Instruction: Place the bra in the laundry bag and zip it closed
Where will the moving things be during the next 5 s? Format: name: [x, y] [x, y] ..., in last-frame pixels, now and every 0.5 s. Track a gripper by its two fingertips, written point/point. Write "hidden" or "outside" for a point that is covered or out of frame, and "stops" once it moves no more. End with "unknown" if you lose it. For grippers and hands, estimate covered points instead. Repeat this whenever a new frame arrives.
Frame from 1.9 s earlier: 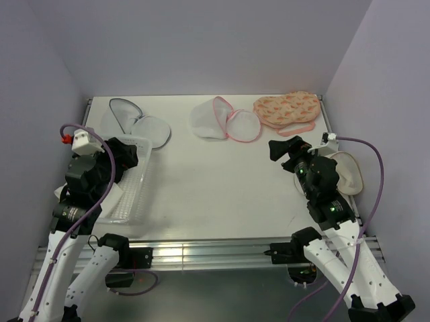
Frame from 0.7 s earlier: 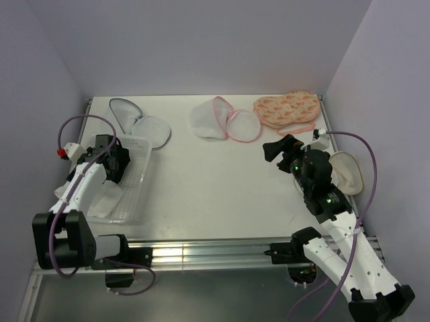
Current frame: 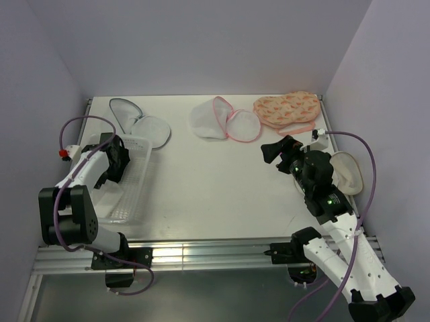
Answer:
white bra: [92, 197] [91, 187] [107, 151] [142, 130] [198, 149] [215, 183] [217, 193] [217, 193] [217, 191] [213, 187] [220, 178]
robot's left gripper: [89, 187]/[92, 182] [89, 172]/[89, 172] [82, 144]/[82, 144] [136, 114]/[136, 114] [210, 135]/[210, 135] [197, 204]/[200, 205] [205, 196]/[217, 197] [205, 197]/[216, 197] [202, 193]/[213, 193] [199, 189]/[210, 188] [198, 182]/[209, 181]
robot's right gripper: [263, 145]/[281, 153] [263, 146]/[280, 154] [261, 146]/[279, 154] [263, 146]/[280, 154] [267, 145]/[285, 153] [263, 151]/[282, 159] [251, 157]/[270, 163] [234, 150]/[251, 152] [221, 158]/[237, 158] [225, 166]/[237, 167] [239, 161]/[240, 162]

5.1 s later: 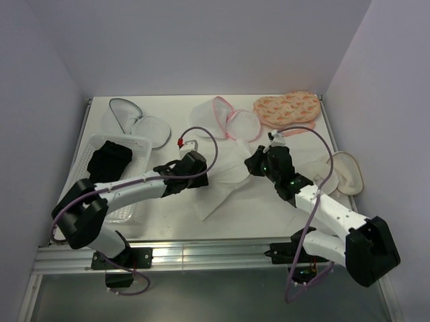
white bra: [223, 176] [233, 186] [232, 189] [225, 191] [224, 194] [225, 195] [225, 195] [225, 195] [224, 195] [224, 195] [221, 193]
robot's left gripper: [195, 180]/[207, 179] [185, 195]/[196, 193] [200, 196]/[208, 194] [203, 195]/[210, 194] [197, 200]/[205, 198] [193, 193]/[206, 190] [203, 190]/[215, 188] [209, 191]/[210, 191] stops
robot's right gripper: [246, 161]/[247, 161] [260, 171]/[261, 171] [254, 178]/[255, 178] [227, 181]/[232, 181] [209, 185]/[223, 186] [219, 180]/[236, 183] [234, 184]/[250, 188] [234, 186]/[250, 191] [234, 187]/[250, 192] [228, 192]/[244, 197] [219, 192]/[231, 198]

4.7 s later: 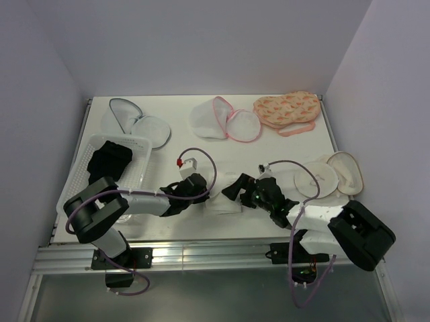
white bra: [222, 193] [220, 193] [217, 193] [217, 191] [217, 192] [223, 187] [255, 169] [291, 161] [314, 159] stops
robot's left gripper: [208, 192]/[208, 192] [205, 192]/[205, 192] [201, 193]/[201, 193] [202, 193]/[202, 193] [201, 194]/[201, 194] [193, 197]/[198, 195] [197, 163]/[209, 159] [229, 149]/[241, 144] [247, 143]/[256, 136] [245, 141]/[253, 134] [238, 143]/[243, 137]
robot's right gripper: [223, 191]/[237, 197] [218, 191]/[231, 197] [215, 190]/[227, 198] [210, 183]/[218, 192] [207, 188]/[213, 193] [218, 190]/[218, 190] [252, 167]/[252, 167] [293, 153]/[293, 153] [307, 158]/[307, 158] stops

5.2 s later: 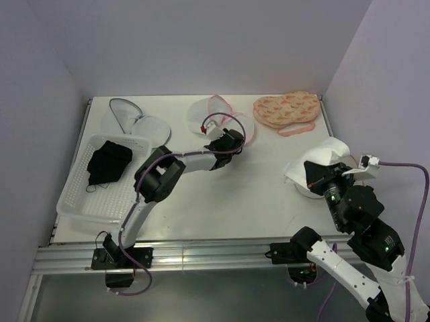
white bra: [316, 160] [308, 163] [302, 163] [295, 163] [290, 163] [286, 163] [280, 161] [267, 152] [250, 149] [233, 161] [235, 167]
pink-trimmed mesh laundry bag: [220, 121] [210, 147] [205, 157] [204, 160] [204, 160] [204, 160] [206, 159] [220, 156] [223, 167] stops
robot's left gripper: [232, 146]/[238, 141] [197, 170]/[203, 165] [172, 173]/[183, 165] [177, 206]/[188, 194] [185, 201]/[193, 188] [189, 193]/[194, 181] [186, 179]/[186, 179] [197, 156]/[197, 156] [195, 165]/[195, 165] stops
robot's right gripper: [307, 161]/[307, 161] [301, 164]/[301, 164] [292, 162]/[292, 162] [283, 162]/[284, 162] [281, 163]/[282, 163] [278, 164]/[278, 165] [274, 164]/[274, 164] [263, 153]/[264, 153] [242, 150]/[243, 150] [227, 170]/[227, 170] [238, 166]/[239, 166]

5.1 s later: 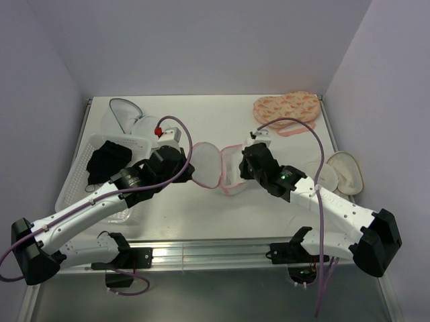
white bra: [236, 169] [233, 173] [231, 174] [230, 174] [226, 175] [225, 169] [229, 158] [235, 154] stops
pink-trimmed mesh laundry bag: [221, 168] [220, 168] [219, 168] [217, 168] [214, 168] [214, 159] [220, 149] [226, 148] [225, 155] stops
robot's left gripper: [193, 168]/[193, 168] [195, 167]/[195, 167] [192, 168]/[192, 168] [191, 167]/[191, 167] [189, 164]/[189, 164] [183, 156]/[183, 156] [198, 129]/[204, 128] [184, 132]/[196, 129] [142, 137]/[156, 128] [97, 172]/[108, 157] [100, 158]/[108, 144]
robot's right gripper: [241, 166]/[242, 166] [232, 174]/[232, 174] [222, 173]/[234, 172] [224, 161]/[228, 161] [217, 174]/[217, 174] [224, 169]/[224, 169] [230, 139]/[230, 139] [230, 143]/[230, 143] [223, 133]/[224, 133] [213, 137]/[216, 137] [219, 160]/[223, 160]

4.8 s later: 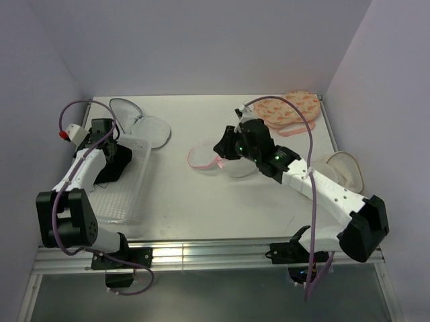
white bra: [238, 155] [237, 151] [236, 150] [236, 150] [236, 150] [236, 149] [236, 142] [237, 138] stops
black bra: [109, 163] [109, 163] [109, 160] [106, 143] [138, 132] [185, 160] [213, 180] [201, 204] [199, 212] [198, 217] [196, 218]
pink-trimmed mesh laundry bag: [225, 155] [224, 153] [223, 152] [223, 152] [223, 152] [223, 151] [223, 146] stops
robot's left gripper: [96, 163]/[105, 148] [105, 157]/[112, 146] [110, 147]/[110, 147] [93, 118]/[93, 118] [118, 99]/[118, 99] [175, 133]/[175, 133] [205, 146]/[205, 146] [193, 216]/[193, 216] [184, 234]/[192, 232] [179, 232]/[189, 229] [169, 233]/[178, 229]
robot's right gripper: [214, 148]/[218, 148] [225, 166]/[228, 166] [228, 166]/[232, 166] [230, 171]/[233, 171] [229, 178]/[231, 178] [229, 184]/[230, 184] [240, 166]/[241, 166] [241, 163]/[244, 164] [228, 177]/[235, 179] [222, 189]/[230, 190] [216, 194]/[224, 193]

